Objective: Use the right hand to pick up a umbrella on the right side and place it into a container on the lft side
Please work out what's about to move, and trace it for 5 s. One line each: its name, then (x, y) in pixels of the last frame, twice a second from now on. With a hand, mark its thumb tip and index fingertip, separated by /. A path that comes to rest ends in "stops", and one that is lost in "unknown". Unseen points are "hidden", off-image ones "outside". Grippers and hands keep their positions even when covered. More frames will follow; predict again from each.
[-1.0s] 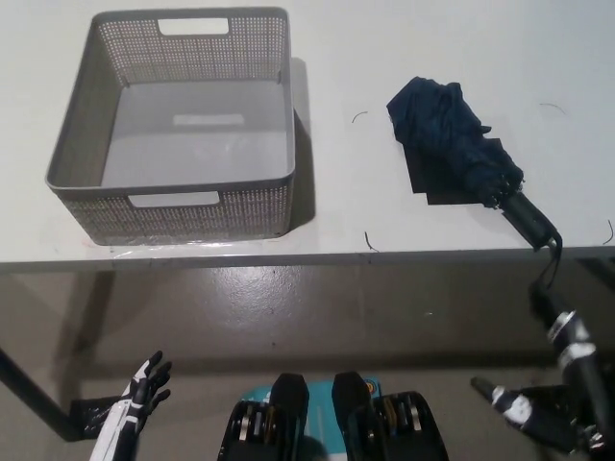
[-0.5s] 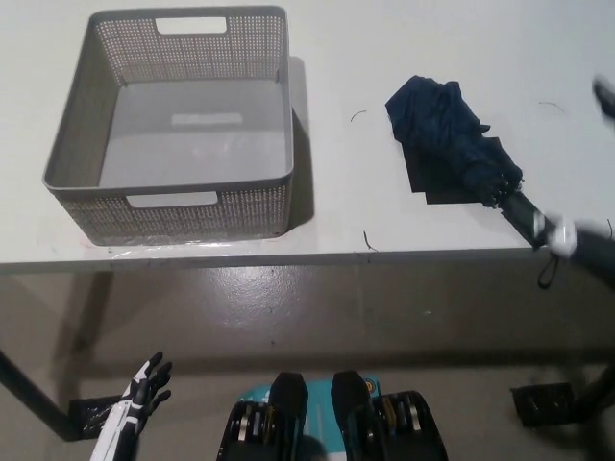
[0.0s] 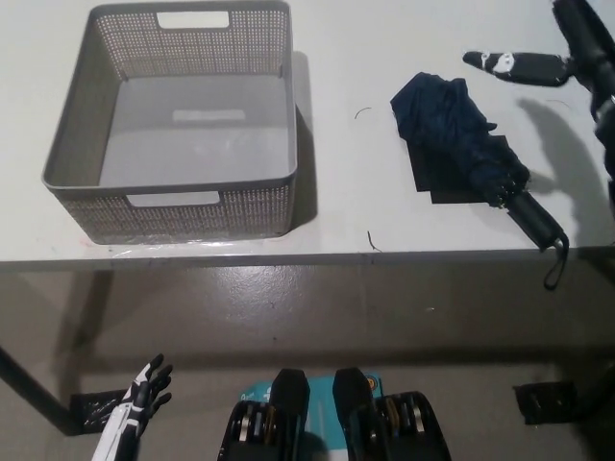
navy folding umbrella: (467, 156) (467, 156) (467, 156) (469, 158) (481, 151) (479, 99) (455, 2) (275, 0) (111, 17) (177, 79) (226, 124)
left robot hand: (145, 383)/(161, 355) (146, 389)/(162, 360) (148, 383)/(164, 352) (149, 372)/(168, 339) (149, 369)/(169, 335) (148, 372)/(168, 338) (147, 375)/(166, 341) (143, 404)/(163, 372) (146, 416)/(164, 381) (154, 395)/(173, 357) (163, 384)/(182, 346)
right robot hand: (464, 58)/(541, 0) (469, 103)/(504, 45) (432, 154)/(476, 96) (442, 173)/(477, 126) (466, 169)/(491, 133) (462, 118)/(486, 85) (421, 19)/(452, 0) (238, 0)/(267, 0) (73, 41)/(94, 0) (162, 91)/(163, 10) (201, 81)/(215, 1)

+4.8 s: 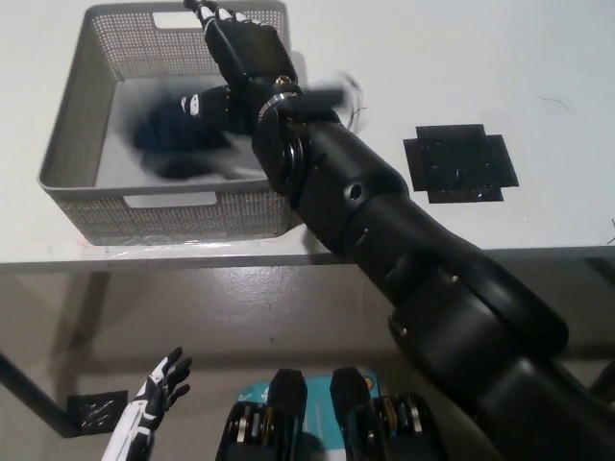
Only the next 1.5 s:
left robot hand: (160, 386)/(180, 348) (167, 380)/(186, 342) (172, 376)/(191, 340) (172, 380)/(191, 346)
right robot hand: (182, 105)/(187, 1) (230, 47)/(257, 0) (287, 25)/(329, 2) (357, 127)/(396, 12)

